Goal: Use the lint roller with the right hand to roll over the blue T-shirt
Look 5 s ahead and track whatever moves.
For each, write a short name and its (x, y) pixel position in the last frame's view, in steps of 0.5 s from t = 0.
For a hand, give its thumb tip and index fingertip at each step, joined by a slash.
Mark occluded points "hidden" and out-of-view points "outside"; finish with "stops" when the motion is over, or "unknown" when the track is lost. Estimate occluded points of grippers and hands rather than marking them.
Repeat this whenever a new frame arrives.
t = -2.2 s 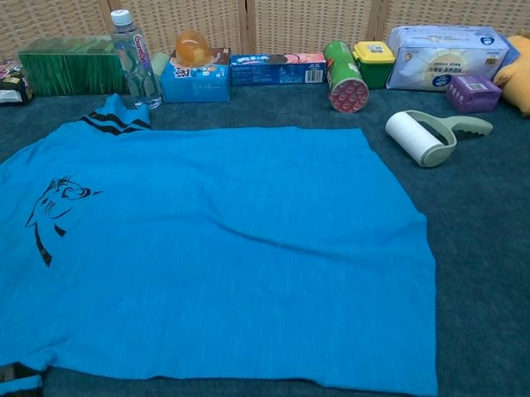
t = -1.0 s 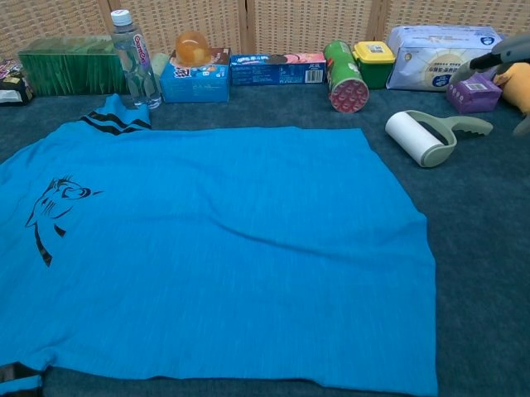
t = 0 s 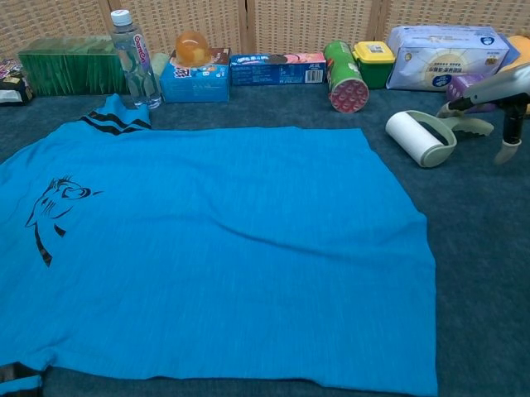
pale green lint roller: (433, 136) (448, 138) (449, 136) (450, 132) (453, 130) (449, 130) (439, 116) (411, 114) (394, 131) (389, 142) (369, 151)
right robot hand: (498, 162)/(439, 116) (490, 156)/(459, 123) (480, 139)/(465, 124) (475, 130)/(462, 126) (471, 126)/(456, 131) (460, 125)/(457, 121) (445, 114)/(447, 108) (414, 112)/(418, 106) (398, 129)/(400, 119) (394, 140)/(394, 128) (376, 146)/(376, 133)

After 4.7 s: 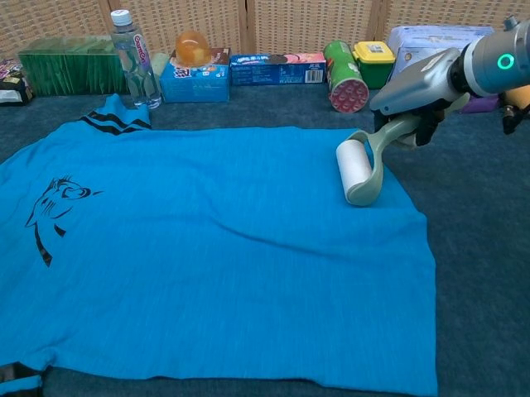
pale green lint roller: (387, 146) (357, 154) (327, 159) (319, 161) (390, 151) (344, 162) (302, 175) (276, 184) (262, 187) (342, 161) (368, 149)
right robot hand: (393, 144)/(392, 131) (366, 147)/(365, 134) (340, 146)/(340, 135) (334, 143)/(331, 131) (408, 131)/(403, 120) (360, 142)/(355, 131) (317, 154)/(312, 142) (291, 162)/(287, 150) (277, 165)/(273, 152) (359, 140)/(354, 128) (383, 127)/(378, 116)

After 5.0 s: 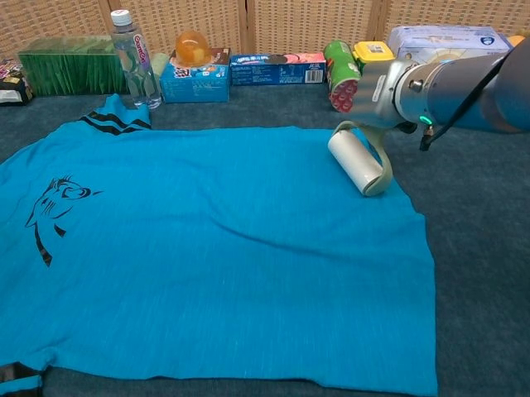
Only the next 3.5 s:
pale green lint roller: (368, 149) (320, 169) (285, 185) (284, 186) (380, 150) (423, 122) (464, 143) (488, 155)
right robot hand: (383, 127)/(378, 116) (333, 145)/(328, 133) (297, 161)/(292, 149) (296, 160)/(291, 149) (395, 125)/(389, 114) (447, 105)/(441, 95) (497, 122)/(445, 100) (528, 131)/(447, 103)

